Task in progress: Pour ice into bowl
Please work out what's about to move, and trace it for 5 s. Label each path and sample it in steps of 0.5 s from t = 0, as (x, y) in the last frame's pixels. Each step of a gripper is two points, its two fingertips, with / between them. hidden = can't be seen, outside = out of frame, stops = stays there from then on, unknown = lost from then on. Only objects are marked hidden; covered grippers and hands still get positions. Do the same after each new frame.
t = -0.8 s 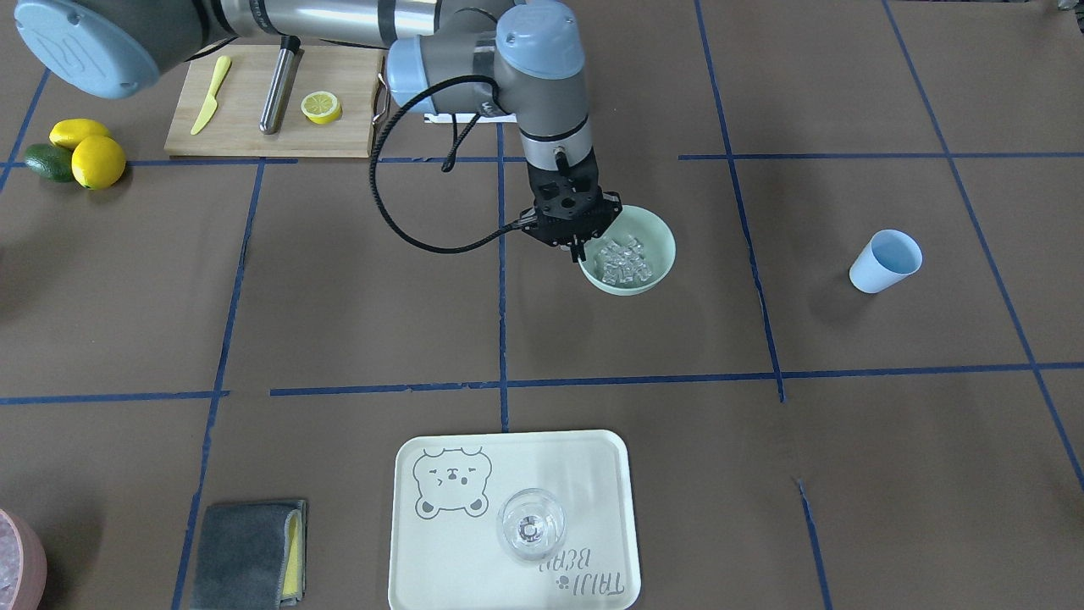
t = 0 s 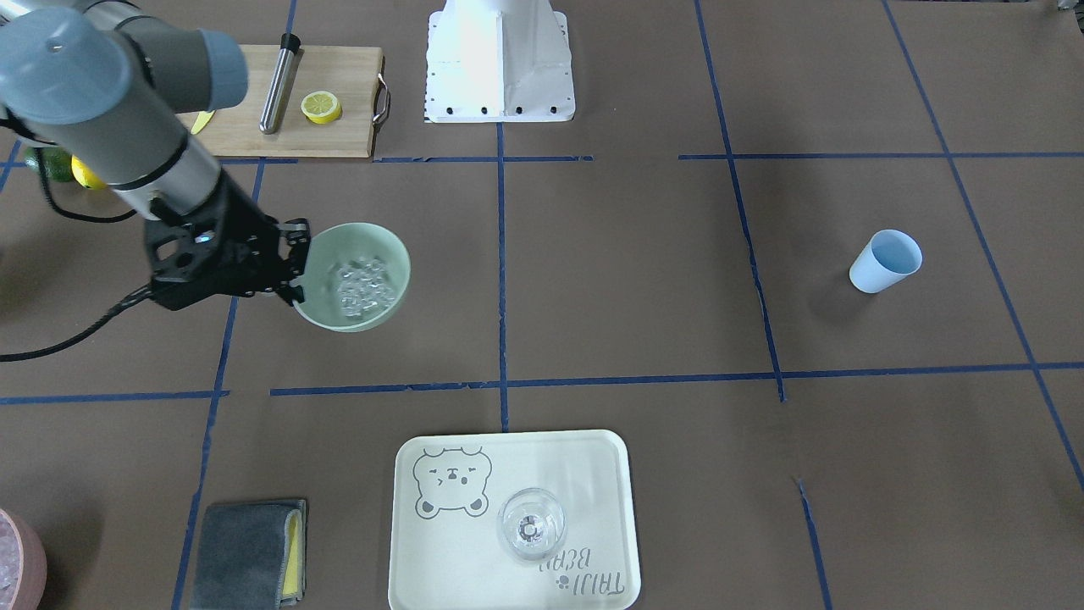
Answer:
light green bowl with ice: (351, 276) (217, 270) (125, 270) (111, 280) stops
robot's right gripper: (292, 301)/(289, 303) (124, 301)/(121, 302) (74, 286)/(71, 287) (63, 300)/(61, 301) (73, 305)/(54, 314) outside outside outside outside outside outside

